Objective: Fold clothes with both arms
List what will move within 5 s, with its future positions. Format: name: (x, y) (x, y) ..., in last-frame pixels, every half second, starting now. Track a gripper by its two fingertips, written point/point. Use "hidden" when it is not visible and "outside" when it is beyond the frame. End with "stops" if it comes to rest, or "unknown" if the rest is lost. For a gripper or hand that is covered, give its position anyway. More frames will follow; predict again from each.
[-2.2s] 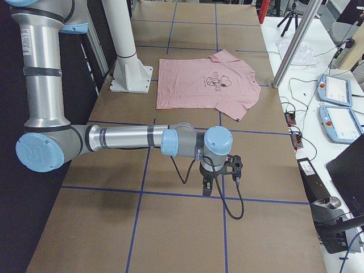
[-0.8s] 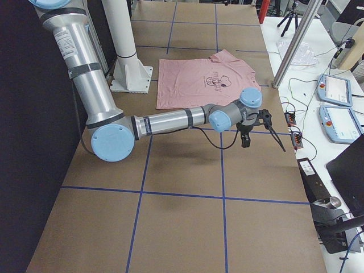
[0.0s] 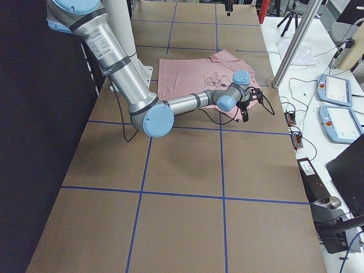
robot's right gripper: (241, 109)/(245, 121) (238, 112)/(241, 122) (237, 114)/(240, 123) (238, 117)/(239, 119) (240, 110)/(240, 110) (238, 91)/(238, 91) (237, 83)/(237, 84) (236, 81)/(238, 86) (232, 83)/(235, 93) (228, 91)/(229, 102) (227, 96)/(227, 103)

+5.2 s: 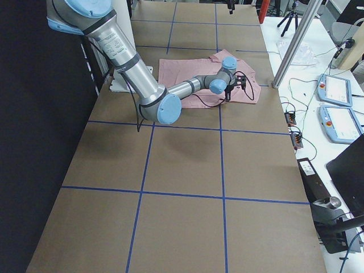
robot's left gripper: (233, 12)/(231, 16) (233, 12)/(231, 16) (233, 12)/(231, 16) (233, 12)/(231, 16) (233, 12)/(230, 16) (233, 12)/(230, 16) (233, 12)/(230, 16) (232, 13)/(231, 16) (231, 24)/(231, 28) (228, 40)/(229, 46) (226, 47)/(225, 52)
robot's right gripper: (227, 97)/(227, 102) (227, 98)/(227, 100) (226, 97)/(227, 102) (226, 97)/(227, 104) (227, 99)/(227, 100) (225, 94)/(225, 94) (218, 89)/(218, 90) (216, 83)/(218, 91) (221, 78)/(222, 89) (226, 81)/(227, 92) (228, 85)/(229, 96)

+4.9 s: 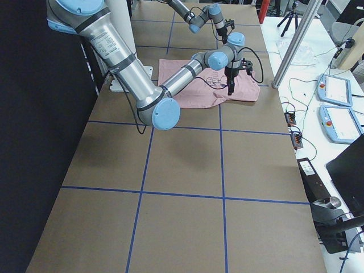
robot's left gripper: (226, 46)/(226, 52) (224, 49)/(224, 54) (224, 51)/(223, 55) (224, 53)/(224, 53) (227, 54)/(227, 54) (229, 65)/(229, 65) (230, 67)/(230, 67) (229, 68)/(229, 69) (221, 64)/(223, 68) (203, 54)/(204, 59) (195, 48)/(195, 53)
robot's right gripper: (228, 85)/(229, 95) (228, 86)/(229, 97) (228, 86)/(230, 97) (228, 85)/(230, 96) (228, 85)/(230, 96) (228, 86)/(230, 97) (228, 88)/(229, 98) (227, 89)/(228, 99) (222, 90)/(223, 101) (198, 95)/(196, 107) (173, 97)/(170, 108)

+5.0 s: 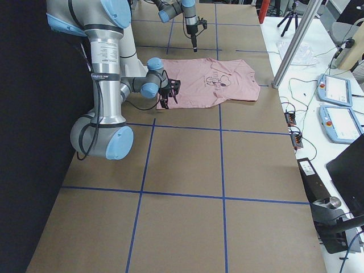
robot's left gripper: (194, 48)/(195, 53) (194, 48)/(194, 53) (194, 49)/(194, 53) (194, 49)/(194, 54) (194, 49)/(194, 54) (193, 49)/(194, 54) (179, 56)/(181, 61) (158, 57)/(161, 63) (157, 59)/(160, 66) stops
robot's right gripper: (172, 97)/(169, 108) (162, 100)/(159, 111) (161, 102)/(158, 112) (160, 103)/(158, 112) (159, 107)/(158, 111) (159, 107)/(159, 107) (160, 103)/(160, 103) stops

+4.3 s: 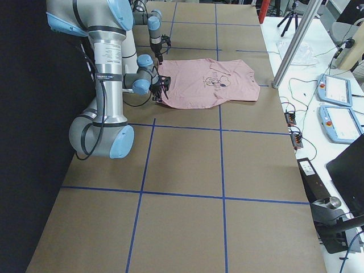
pink printed T-shirt: (205, 83) (205, 83) (205, 82) (205, 82) (205, 81) (205, 81) (197, 80) (188, 79) (197, 81) (203, 82) (207, 82)
robot's left gripper: (157, 59)/(160, 66) (157, 59)/(161, 66) (158, 61)/(161, 66) (160, 63)/(160, 64) (161, 62)/(161, 62) (159, 56)/(159, 57) (153, 42)/(153, 42) (155, 39)/(155, 39) (179, 41)/(179, 41) (197, 46)/(197, 47) (214, 51)/(214, 51)
robot's right gripper: (161, 101)/(161, 101) (161, 101)/(161, 101) (161, 101)/(161, 101) (162, 101)/(162, 101) (162, 100)/(162, 100) (158, 92)/(158, 92) (142, 83)/(142, 83) (150, 76)/(150, 76) (183, 75)/(183, 75) (204, 84)/(204, 84) (218, 90)/(218, 91)

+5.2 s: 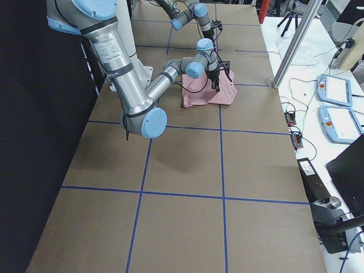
robot's left gripper: (216, 52)/(216, 53) (220, 54)/(220, 54) (221, 54)/(221, 54) (221, 54)/(221, 55) (220, 51)/(223, 57) (217, 50)/(220, 56) stops
robot's right gripper: (222, 92)/(222, 92) (232, 96)/(232, 96) (235, 95)/(235, 95) (235, 94)/(235, 96) (231, 88)/(230, 99) (209, 91)/(206, 102) (193, 95)/(189, 105) (190, 100)/(186, 110) (189, 103)/(186, 110) (188, 104)/(187, 107) (187, 103)/(187, 104)

